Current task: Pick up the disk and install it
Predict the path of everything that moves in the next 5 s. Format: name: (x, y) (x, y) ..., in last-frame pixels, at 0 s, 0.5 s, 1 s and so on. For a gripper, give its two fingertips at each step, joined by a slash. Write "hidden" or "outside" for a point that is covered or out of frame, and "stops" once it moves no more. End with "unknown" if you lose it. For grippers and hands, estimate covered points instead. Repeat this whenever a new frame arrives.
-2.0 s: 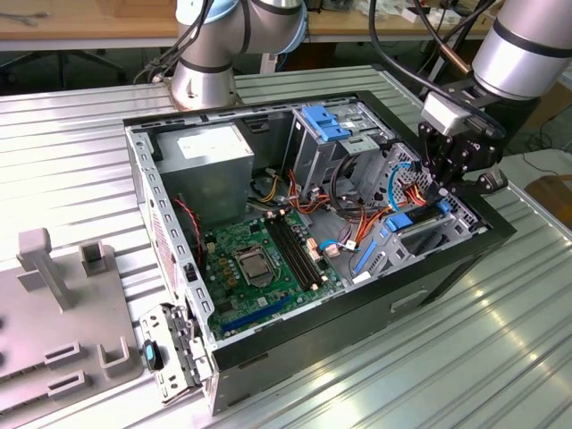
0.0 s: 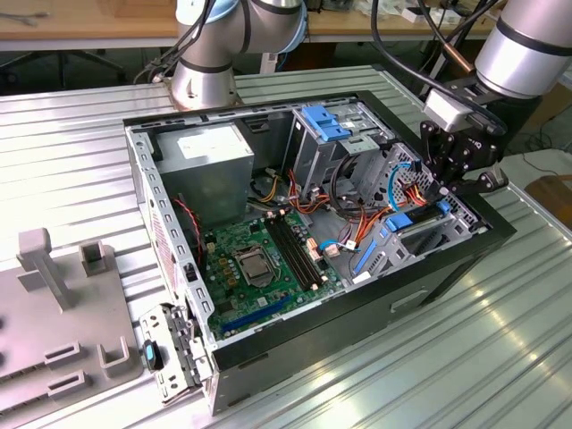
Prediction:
gripper: (433, 197)/(433, 197) (433, 197)/(433, 197) (433, 196)/(433, 196) (435, 193)/(435, 193) (439, 189)/(439, 189) (442, 189)/(442, 189) (445, 184)/(445, 184) (450, 184)/(450, 185) (450, 183)/(450, 183) (446, 177)/(447, 177) (443, 172)/(444, 172)

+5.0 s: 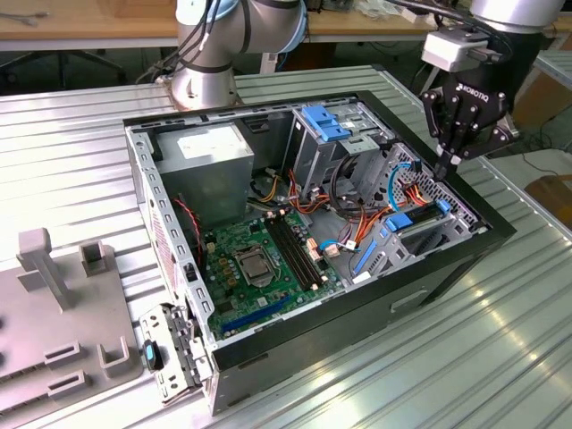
gripper: (443, 172)/(444, 172) (440, 166)/(440, 166) (437, 162)/(437, 163) (433, 159)/(434, 159) (432, 159)/(433, 160) (425, 155)/(433, 160) (417, 150)/(425, 155) (417, 152)/(425, 157) (417, 155)/(425, 159) (416, 155)/(426, 160) (411, 154)/(430, 164)

